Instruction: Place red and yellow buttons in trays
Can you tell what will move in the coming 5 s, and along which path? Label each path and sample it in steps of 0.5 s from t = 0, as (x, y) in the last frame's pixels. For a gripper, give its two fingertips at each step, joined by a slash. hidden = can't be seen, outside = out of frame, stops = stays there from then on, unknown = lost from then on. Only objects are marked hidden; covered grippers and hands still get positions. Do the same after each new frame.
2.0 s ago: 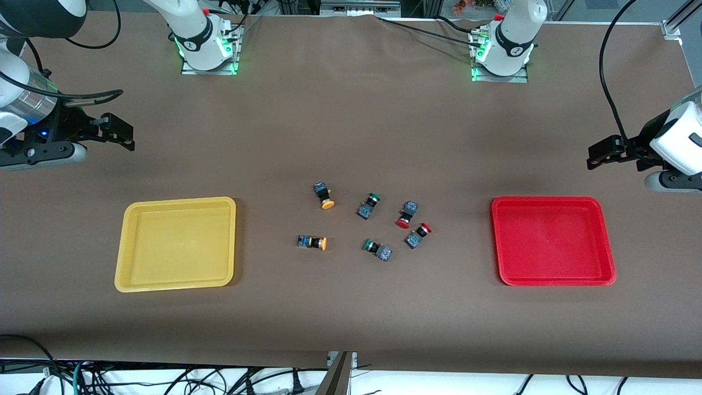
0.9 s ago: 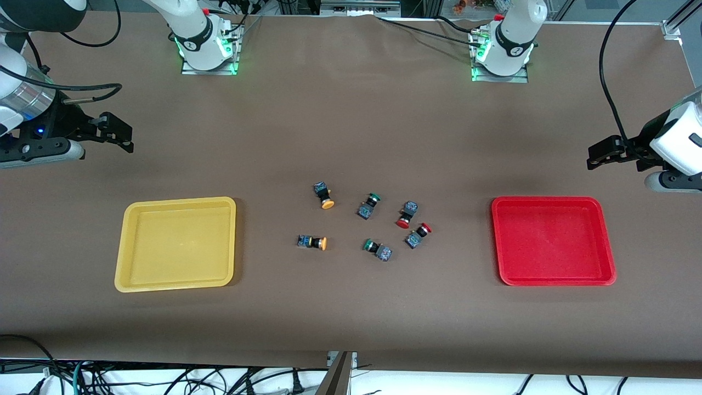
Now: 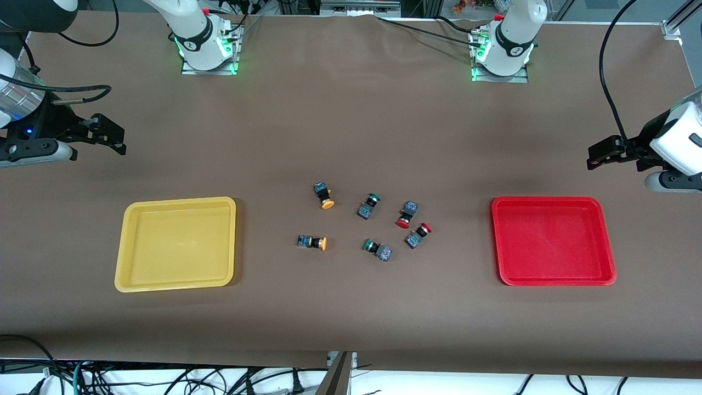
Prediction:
robot's left gripper: (589, 165)/(635, 166) (589, 165)/(634, 166) (589, 165)/(634, 166) (585, 173)/(630, 174) (520, 184)/(561, 191) (459, 205)/(493, 215) (420, 208)/(449, 224) (398, 206)/(424, 223) (397, 203)/(421, 220) (393, 197)/(416, 214) (394, 196)/(417, 213)
robot's right gripper: (78, 157)/(123, 152) (80, 159)/(125, 154) (84, 161)/(128, 157) (93, 162)/(136, 156) (134, 161)/(173, 151) (193, 195)/(227, 187) (268, 211)/(298, 204) (297, 204)/(325, 199) (305, 197)/(332, 193) (306, 195)/(327, 192) (301, 196)/(315, 194)

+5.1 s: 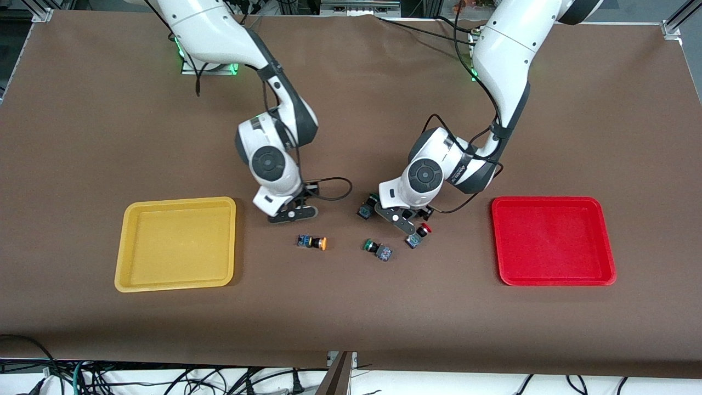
red push button: hidden hidden hidden hidden hidden (558, 230) (577, 233) stops
robot's left gripper: (394, 196)/(417, 213) (395, 200)/(412, 212) (397, 203)/(409, 211) (426, 208)/(439, 216) (497, 219)/(512, 226) (552, 220)/(567, 226) (569, 225)/(583, 231) (568, 227)/(582, 233) (568, 226)/(582, 232) (562, 224)/(586, 235) (530, 234)/(556, 250)
robot's right gripper: (288, 198)/(302, 196) (204, 222)/(218, 215) (154, 235)/(168, 226) (167, 241)/(193, 227) (228, 232)/(257, 221) (264, 236)/(292, 223) (272, 245)/(298, 230) (291, 244)/(311, 222) (293, 248)/(311, 225) stops

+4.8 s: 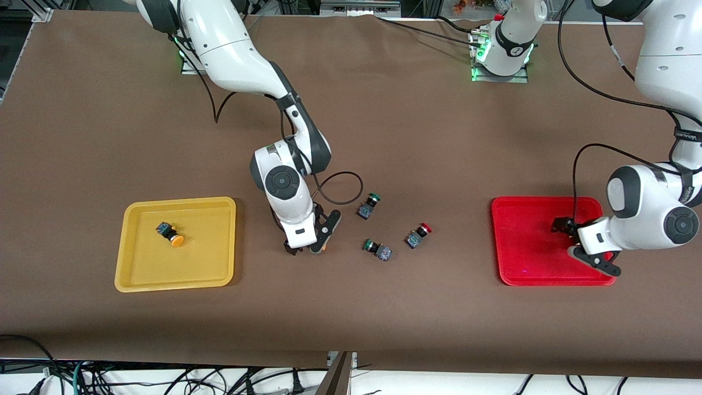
yellow push button: (313, 242) hidden hidden hidden hidden hidden hidden (201, 230) stops
red push button: (418, 235) (418, 235) (418, 235) hidden hidden hidden hidden hidden hidden (534, 233) (534, 233)
robot's left gripper: (553, 230)/(580, 244) (501, 233)/(526, 250) (452, 238)/(476, 258) (412, 230)/(435, 250) (403, 229)/(426, 248) (405, 232)/(422, 246) (422, 245)/(432, 252) (495, 247)/(508, 253) (530, 234)/(543, 237) (526, 233)/(538, 236) (524, 233)/(538, 237)
robot's right gripper: (298, 248)/(313, 224) (297, 251)/(311, 226) (300, 248)/(307, 236) (256, 240)/(263, 231) (199, 230)/(208, 221) (171, 228)/(180, 221) (190, 230)/(200, 223) (181, 227)/(209, 214) (162, 189)/(197, 183) (106, 136)/(146, 128) (106, 114)/(148, 107)

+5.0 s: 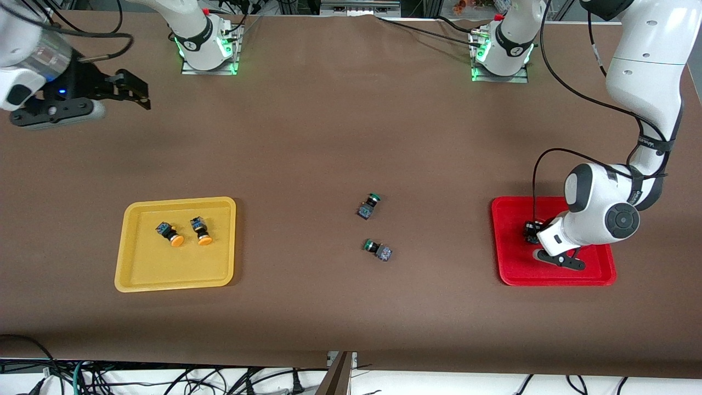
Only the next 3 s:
robot's left gripper: (525, 233)/(538, 237) (530, 235)/(560, 243) (547, 237)/(580, 247) (576, 218)/(620, 231) (581, 175)/(629, 187) (587, 146)/(630, 154) (573, 130)/(617, 134)
robot's right gripper: (105, 114)/(147, 107) (99, 120)/(143, 114) (87, 131)/(130, 126) (83, 133)/(127, 127) (79, 127)/(123, 122) (70, 126)/(116, 120) (72, 127)/(118, 121)

